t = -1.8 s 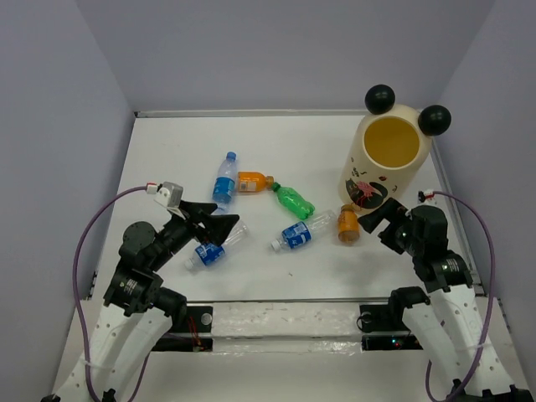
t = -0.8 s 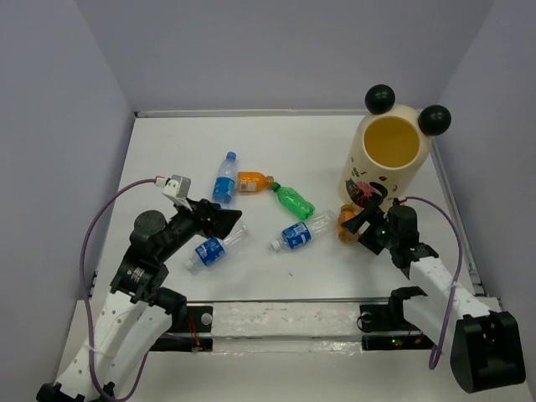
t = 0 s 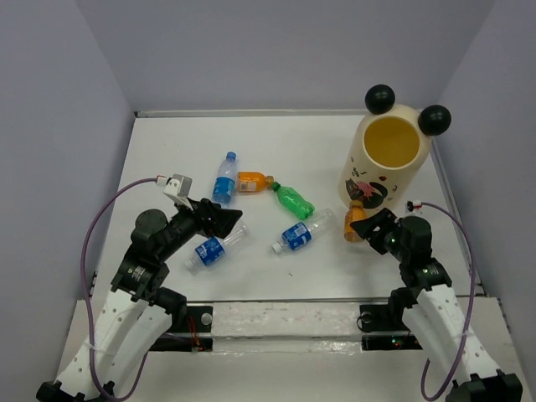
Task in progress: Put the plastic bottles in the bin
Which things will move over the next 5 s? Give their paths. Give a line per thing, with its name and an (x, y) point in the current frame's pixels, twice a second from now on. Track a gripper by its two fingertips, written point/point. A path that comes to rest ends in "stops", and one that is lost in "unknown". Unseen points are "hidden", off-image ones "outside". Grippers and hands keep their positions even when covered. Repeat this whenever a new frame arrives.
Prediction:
orange bottle with patterned label: (355, 221) (354, 195) (364, 165) (376, 156) (384, 155) (386, 158) hidden hidden hidden hidden hidden
clear bottle with white cap: (304, 232) (304, 232) (304, 232) (304, 232) (304, 232) (304, 232) (304, 232) (304, 232) (306, 232) (313, 231) (323, 233)
robot's left gripper: (221, 205)/(241, 211) (222, 205)/(242, 211) (222, 205)/(242, 211) (222, 205)/(242, 211) (223, 205)/(243, 211) (224, 206)/(244, 211) (260, 224)/(281, 236) (278, 226)/(302, 241) (287, 230)/(308, 245) (293, 237)/(309, 250) (309, 237)/(323, 250)
robot's right gripper: (351, 224)/(361, 233) (352, 213)/(360, 220) (361, 165)/(366, 176) (378, 155)/(382, 168) (385, 151)/(388, 168) (393, 132)/(394, 156) (370, 130)/(380, 147) (351, 197)/(366, 202) (346, 219)/(362, 224) (349, 220)/(366, 229) (339, 226)/(353, 234)

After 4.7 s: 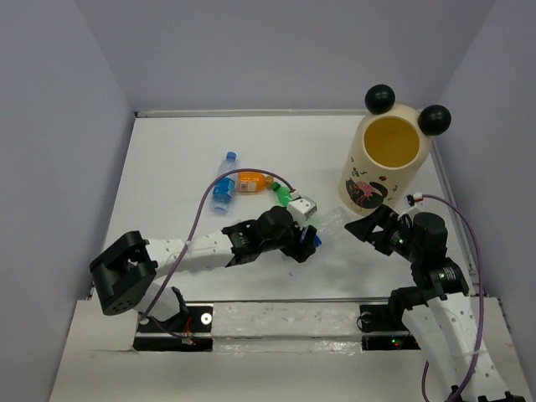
clear bottle with white cap: (317, 231) (327, 234) (335, 229) (354, 175) (399, 140) (394, 143) (384, 142) hidden hidden hidden hidden
green bottle: (294, 202) (294, 202) (294, 202) (294, 202) (294, 202) (294, 202) (294, 202) (294, 202) (294, 202) (294, 202) (304, 189)
robot's left gripper: (299, 236)/(316, 249) (312, 238)/(326, 252) (315, 240)/(329, 256) (281, 213)/(303, 232) (224, 204)/(252, 215) (223, 209)/(252, 219) (221, 207)/(250, 216) (218, 204)/(247, 211) (211, 202)/(241, 206) stops
robot's right gripper: (345, 225)/(362, 235) (338, 224)/(350, 231) (339, 218)/(347, 222) (370, 152)/(383, 155) (416, 116)/(438, 124) (406, 120)/(429, 125) (382, 114)/(414, 116) (344, 118)/(370, 115) (277, 191)/(298, 177) (276, 200)/(294, 186) (285, 202)/(298, 193)

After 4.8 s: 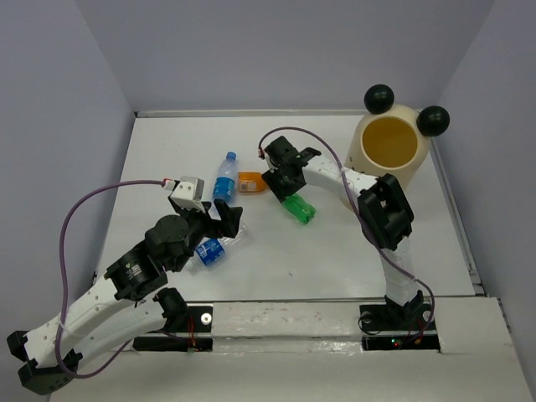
green bottle: (295, 204) (318, 165) (370, 129) (389, 130) hidden hidden hidden hidden hidden hidden hidden
clear bottle with white cap: (218, 246) (218, 246) (218, 246) (218, 246) (218, 246) (218, 246) (218, 246) (218, 247) (215, 248) (243, 225) (320, 154)
robot's left gripper: (211, 202)/(241, 207) (210, 202)/(239, 207) (207, 201)/(237, 206) (207, 201)/(236, 206) (205, 200)/(234, 205) (189, 196)/(218, 196) (154, 202)/(183, 191) (120, 217)/(140, 199) (130, 212)/(153, 195) (136, 208)/(159, 194) (142, 206)/(166, 194)
robot's right gripper: (282, 200)/(295, 190) (295, 191)/(310, 182) (376, 108)/(401, 108) (383, 121)/(406, 121) (380, 120)/(411, 121) (258, 199)/(276, 184) (221, 243)/(226, 217) (209, 261)/(209, 236) (204, 261)/(204, 242) (219, 246)/(225, 225) (303, 141)/(326, 126)

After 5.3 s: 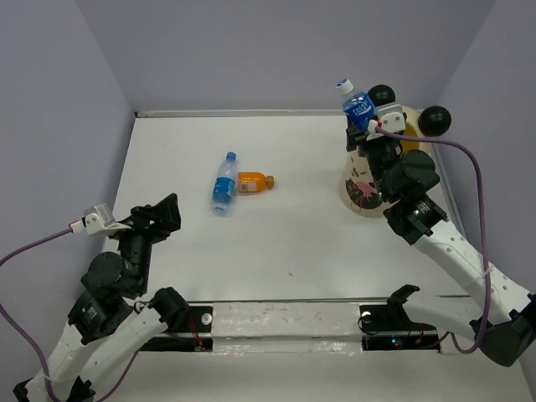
clear bottle with white cap: (362, 116) (372, 119) (378, 128) (379, 148) stops
water bottle with blue cap: (224, 183) (224, 183) (224, 183) (224, 183) (225, 183) (226, 183) (220, 183) (222, 162) (251, 179) (264, 189) (328, 152)
robot's left gripper: (148, 204)/(172, 193) (154, 201)/(179, 191) (167, 198)/(194, 189) (198, 199)/(227, 193) (208, 195)/(235, 189) (211, 200)/(236, 196) (207, 206)/(226, 203) (213, 194)/(232, 192) (237, 208)/(252, 212) (245, 214)/(258, 223) (236, 204)/(257, 218)
robot's right gripper: (349, 114)/(376, 106) (361, 118)/(386, 113) (368, 125)/(393, 123) (375, 125)/(408, 124) (361, 149)/(378, 145) (335, 178)/(354, 171) (324, 190)/(341, 180) (274, 205)/(288, 193) (252, 183)/(267, 171) (255, 167)/(268, 159) (300, 119)/(318, 114)

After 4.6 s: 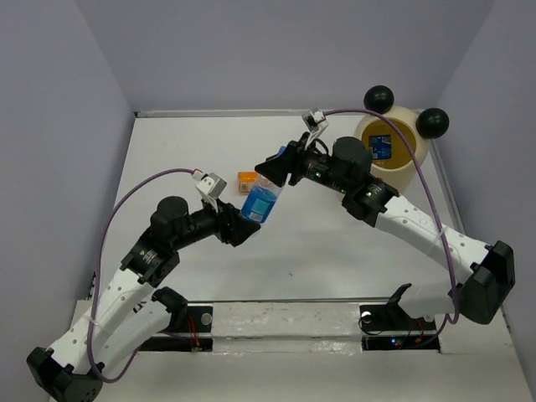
water bottle with blue cap: (265, 190) (352, 137) hidden hidden hidden hidden hidden hidden (390, 162) (390, 162) hidden
orange bottle with white label: (255, 182) (255, 182) (255, 182) (255, 182) (255, 182) (255, 182) (255, 182) (255, 182) (255, 182) (259, 179) (327, 144)
robot's left gripper: (244, 212)/(260, 225) (230, 202)/(253, 215) (221, 199)/(246, 211) (219, 199)/(244, 211) (221, 200)/(246, 210) (228, 199)/(254, 200) (229, 196)/(255, 193) (189, 188)/(217, 184) (184, 192)/(212, 189) (180, 189)/(208, 186) (188, 190)/(215, 190)
robot's right gripper: (257, 163)/(267, 157) (339, 95)/(362, 92) (384, 102)/(407, 100) (373, 125)/(392, 122) (382, 138)/(400, 140) (371, 134)/(403, 140) (346, 137)/(359, 133) (250, 195)/(264, 174) (247, 190)/(257, 167) (239, 185)/(246, 171) (303, 116)/(325, 105)

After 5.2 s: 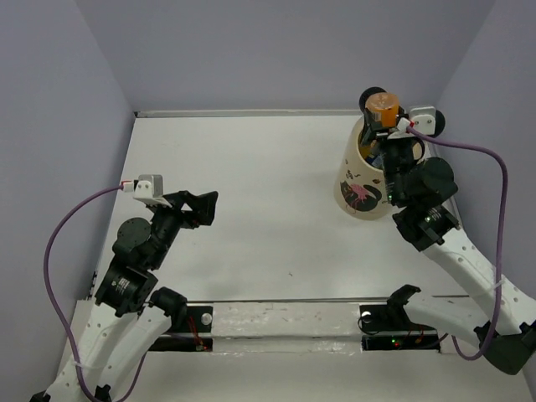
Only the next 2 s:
orange bottle with white label: (384, 116) (376, 125) (376, 132) (371, 153) (368, 155)
robot's right gripper: (364, 107)/(391, 104) (366, 119)/(390, 117) (365, 126)/(394, 126) (365, 124)/(399, 125) (370, 148)/(399, 136)

